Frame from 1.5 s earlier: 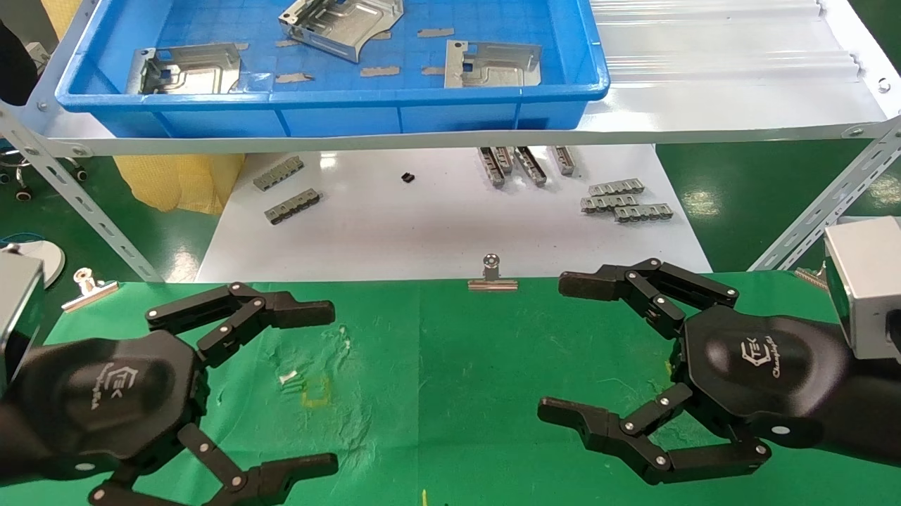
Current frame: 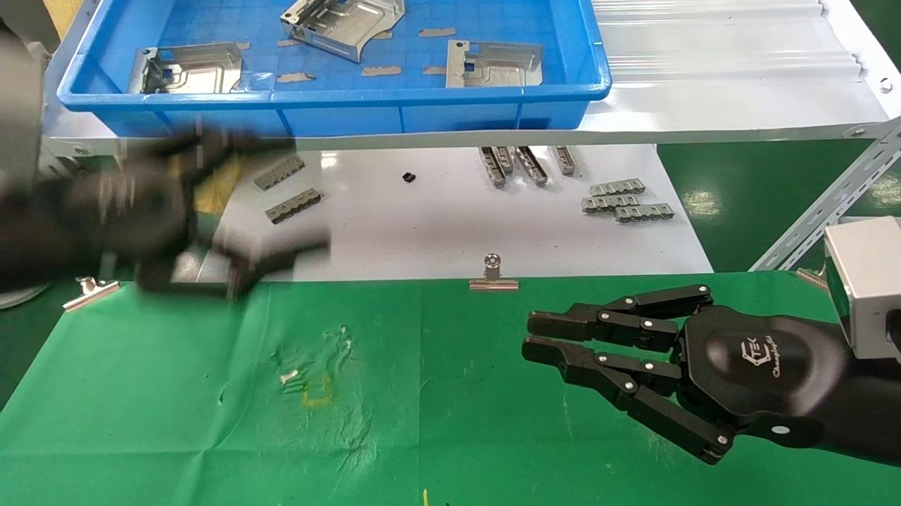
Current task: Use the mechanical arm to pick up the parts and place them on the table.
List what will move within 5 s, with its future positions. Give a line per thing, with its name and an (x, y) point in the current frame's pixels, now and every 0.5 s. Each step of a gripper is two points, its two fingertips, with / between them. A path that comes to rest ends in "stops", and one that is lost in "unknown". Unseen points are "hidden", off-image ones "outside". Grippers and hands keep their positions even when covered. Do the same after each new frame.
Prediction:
stamped silver metal bracket: (342, 18) (342, 18) (342, 18) (343, 18) (345, 18) (348, 0) (336, 0) (285, 135) (288, 301) (307, 384) (314, 388)
robot's left gripper: (341, 200)/(309, 120) outside outside outside outside outside outside (264, 69)/(259, 55) (304, 272)/(303, 261) (313, 357)/(313, 347) (321, 352)/(321, 341)
robot's right gripper: (527, 350)/(531, 315) (527, 336)/(528, 328) (527, 335)/(528, 329) (527, 335)/(528, 329) (527, 337)/(528, 326) (528, 354)/(533, 311) (538, 386)/(547, 289) (547, 402)/(557, 280) stops

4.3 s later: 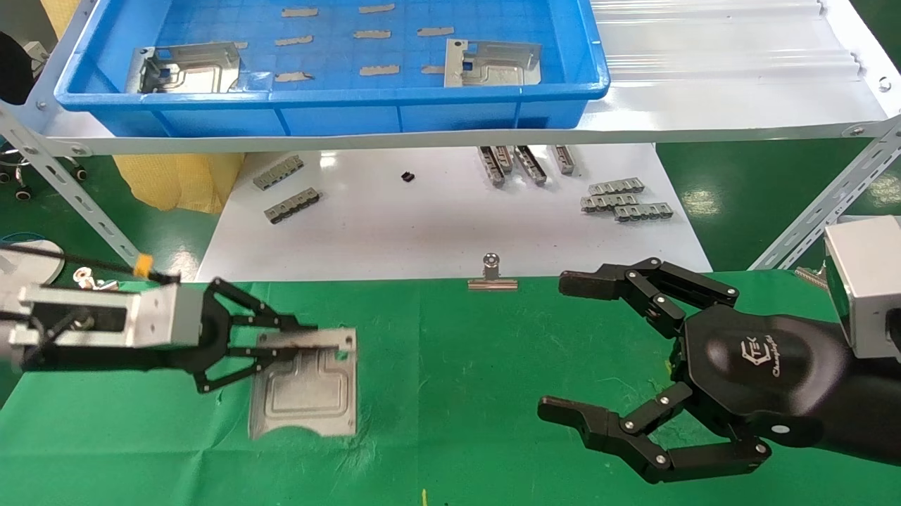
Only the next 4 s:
robot's left gripper: (313, 337)/(313, 327) (317, 358)/(318, 348) (323, 354)/(324, 337) (323, 365)/(322, 325) (328, 371)/(324, 307) (340, 363)/(329, 290) (342, 366)/(329, 282) (337, 400)/(328, 296) (332, 457)/(331, 326)

